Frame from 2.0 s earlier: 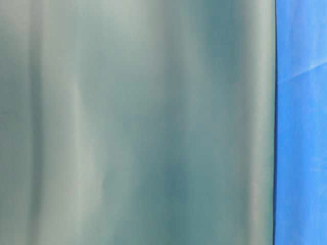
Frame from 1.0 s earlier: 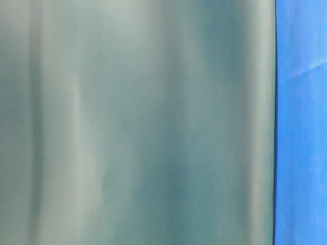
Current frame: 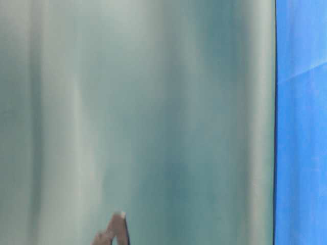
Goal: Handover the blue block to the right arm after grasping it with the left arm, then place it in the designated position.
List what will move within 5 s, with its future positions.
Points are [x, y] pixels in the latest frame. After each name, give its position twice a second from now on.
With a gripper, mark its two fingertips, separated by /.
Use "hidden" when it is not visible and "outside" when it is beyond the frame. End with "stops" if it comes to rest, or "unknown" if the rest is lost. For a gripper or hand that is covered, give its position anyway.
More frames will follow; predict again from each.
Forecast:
left gripper: [104, 233]/[120, 214] [111, 122]/[125, 122] [136, 81]/[146, 88] [205, 94]/[205, 98] [234, 120]/[230, 113] [234, 121]/[230, 114] [234, 121]/[230, 114] [243, 121]/[238, 114] [273, 119]/[267, 115] outside outside

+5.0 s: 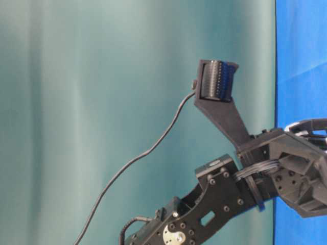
blue block: hidden hidden hidden [270, 127] [224, 127] [188, 129] [182, 132] [182, 132] [181, 132] [164, 141] [114, 162]
left gripper: outside outside outside [297, 126]/[286, 124] [248, 125]/[241, 123] [210, 127]/[206, 123] [203, 130]/[199, 125] [203, 130]/[199, 125] [203, 130]/[199, 125] [183, 135]/[182, 131] [126, 153]/[133, 148]

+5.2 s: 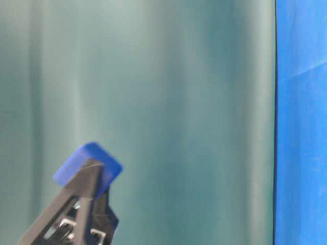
blue block: [87, 171] [75, 182] stops
left gripper: [95, 162]/[107, 157] [79, 173]/[95, 165] stops

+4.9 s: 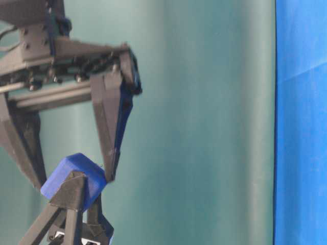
blue block: [75, 183] [75, 183] [75, 183] [76, 181] [77, 175] [79, 125] [75, 80] [75, 78] [74, 67] [76, 64] [77, 63]
right gripper: [44, 191]/[110, 181] [48, 195]/[111, 183] [53, 199]/[112, 186] [56, 199]/[113, 185] [58, 193]/[115, 178] [60, 143]/[115, 127] [58, 100]/[110, 83] [49, 80]/[101, 79] [66, 63]/[84, 69] [71, 59]/[82, 66] [72, 58]/[84, 66]

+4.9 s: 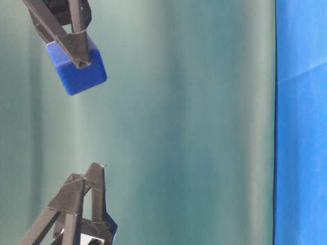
blue block: [77, 63] [81, 62] [118, 40] [132, 19] [136, 16] [166, 27] [271, 81] [326, 128] hidden hidden hidden
right gripper: [72, 58]/[83, 66] [75, 57]/[88, 64] [104, 37]/[130, 36] [116, 20]/[145, 14] [119, 17]/[148, 11] [147, 29]/[183, 21] [249, 80]/[298, 75] [326, 127]/[326, 105] outside outside outside

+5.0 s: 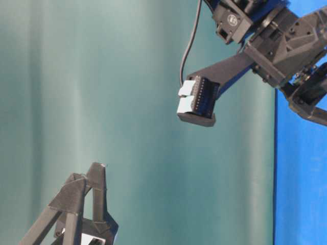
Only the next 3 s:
right gripper: outside [323, 130]/[326, 112] [228, 102]/[231, 87] [139, 70]/[139, 55] [113, 55]/[108, 38] [105, 61]/[99, 42] [108, 62]/[101, 42]

